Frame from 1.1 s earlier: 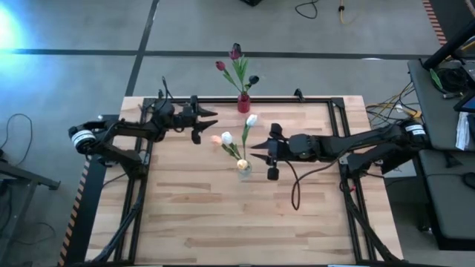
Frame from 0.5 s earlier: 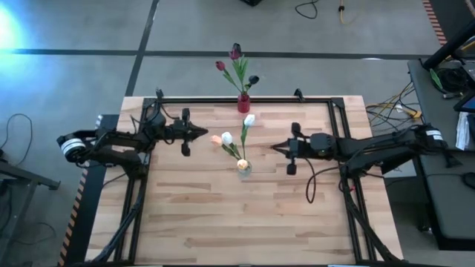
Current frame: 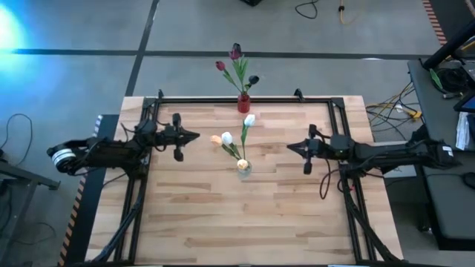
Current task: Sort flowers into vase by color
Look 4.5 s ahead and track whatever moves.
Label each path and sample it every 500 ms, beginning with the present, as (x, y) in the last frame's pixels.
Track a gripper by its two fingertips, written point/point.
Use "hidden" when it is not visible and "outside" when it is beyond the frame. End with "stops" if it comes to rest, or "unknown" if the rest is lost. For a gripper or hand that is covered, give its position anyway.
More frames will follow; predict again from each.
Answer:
robot's left gripper: (200, 135)/(200, 135) (198, 135)/(198, 135) (198, 132)/(198, 132) (192, 137)/(192, 137) (186, 139)/(186, 139) (188, 140)/(188, 140) stops
robot's right gripper: (286, 146)/(286, 146) (295, 146)/(295, 146) (299, 145)/(299, 145) stops

